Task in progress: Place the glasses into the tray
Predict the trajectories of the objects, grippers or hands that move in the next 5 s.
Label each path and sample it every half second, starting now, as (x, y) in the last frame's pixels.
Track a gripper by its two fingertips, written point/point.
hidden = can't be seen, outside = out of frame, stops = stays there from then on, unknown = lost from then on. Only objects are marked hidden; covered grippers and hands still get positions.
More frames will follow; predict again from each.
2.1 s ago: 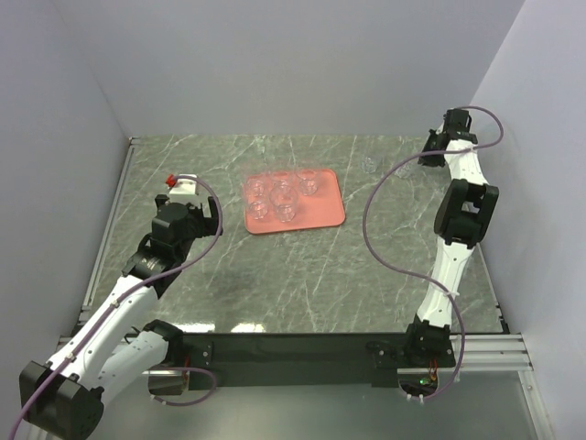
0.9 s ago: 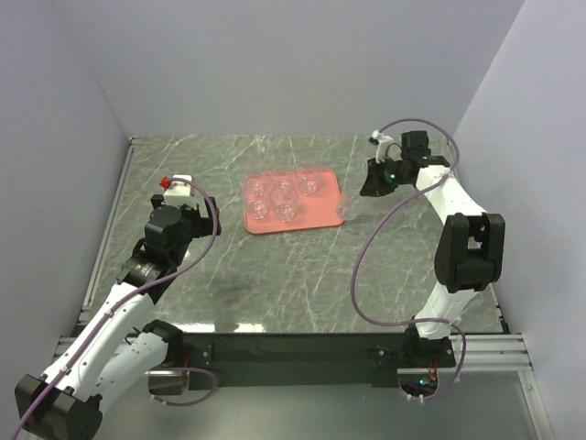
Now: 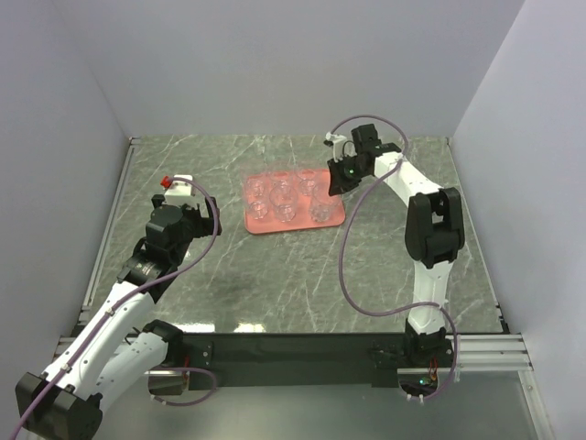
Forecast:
robot's right gripper: (329, 194)/(330, 193) (325, 196)/(325, 196) (323, 197)/(323, 196) (317, 200)/(325, 195) (329, 185)/(338, 178) (378, 164)/(389, 162) (392, 142)/(403, 144) (391, 145)/(401, 149) (380, 147)/(390, 151) (379, 151)/(383, 152) (379, 152)/(379, 152)

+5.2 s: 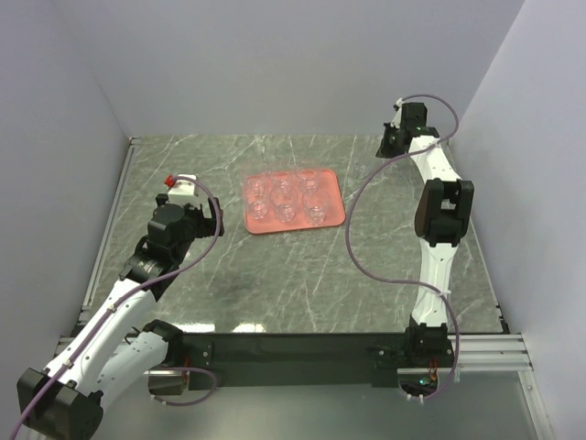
clear glass: (366, 162) (352, 172) (332, 184) (328, 190) stops
robot's left gripper: (189, 208)/(221, 210) (188, 207)/(220, 209) (187, 207)/(220, 209) (187, 207)/(220, 209) (187, 207)/(220, 209) (187, 207)/(220, 209) (187, 206)/(220, 209) (184, 206)/(218, 208) (179, 207)/(214, 207) (170, 212)/(206, 211) (170, 217)/(206, 215)
robot's right gripper: (377, 155)/(377, 155) (365, 160)/(365, 160) (343, 171)/(343, 171) (338, 175)/(338, 175) (336, 182)/(336, 182) (331, 183)/(336, 181) (332, 178)/(344, 173) (362, 169)/(382, 160) (403, 195)/(431, 190) (422, 209)/(458, 212) (433, 211)/(469, 220)

